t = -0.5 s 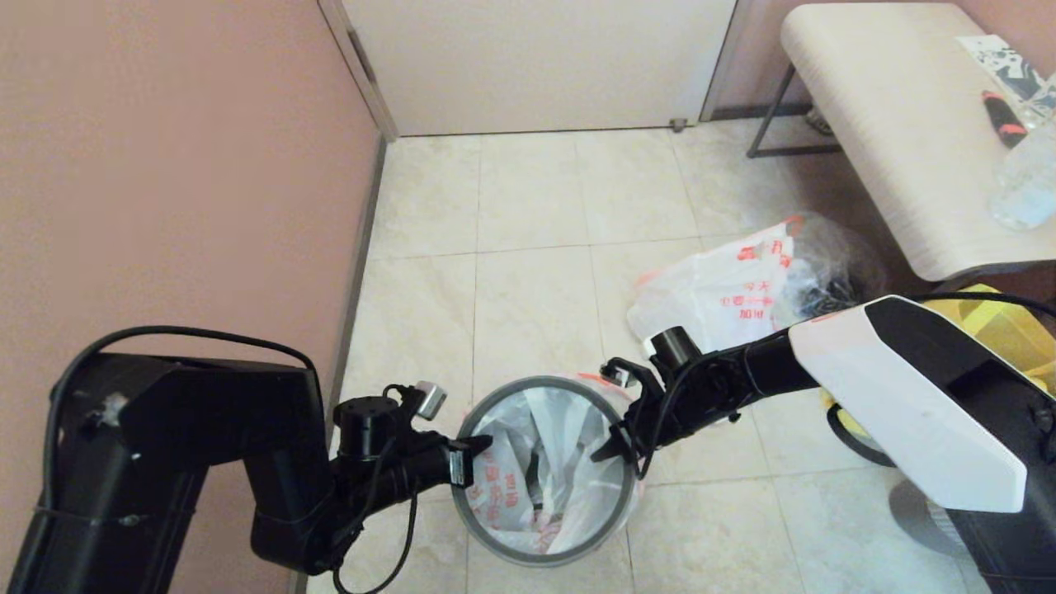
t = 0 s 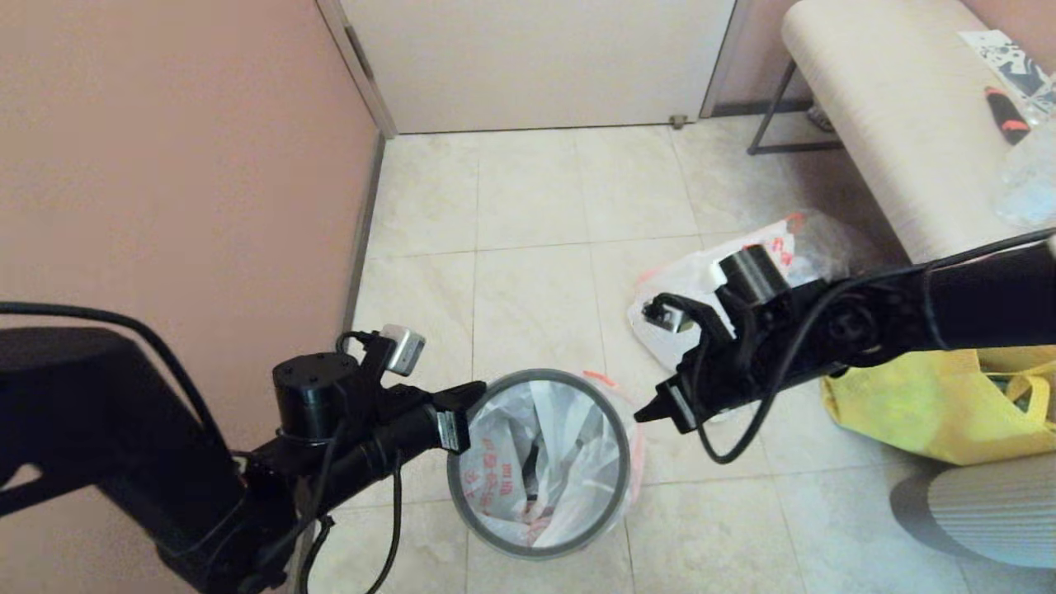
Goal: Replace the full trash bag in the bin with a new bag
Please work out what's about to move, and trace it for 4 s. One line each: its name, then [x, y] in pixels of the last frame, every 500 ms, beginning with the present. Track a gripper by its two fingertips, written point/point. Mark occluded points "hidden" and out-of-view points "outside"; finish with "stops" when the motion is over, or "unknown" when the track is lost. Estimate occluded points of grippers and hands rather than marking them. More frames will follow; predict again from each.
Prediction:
robot's left gripper: [478, 385]/[479, 386] [359, 312]/[361, 313] [46, 334]/[49, 334] outside outside outside stops
robot's right gripper: [642, 411]/[643, 410] [850, 410]/[852, 409] outside outside outside outside outside stops

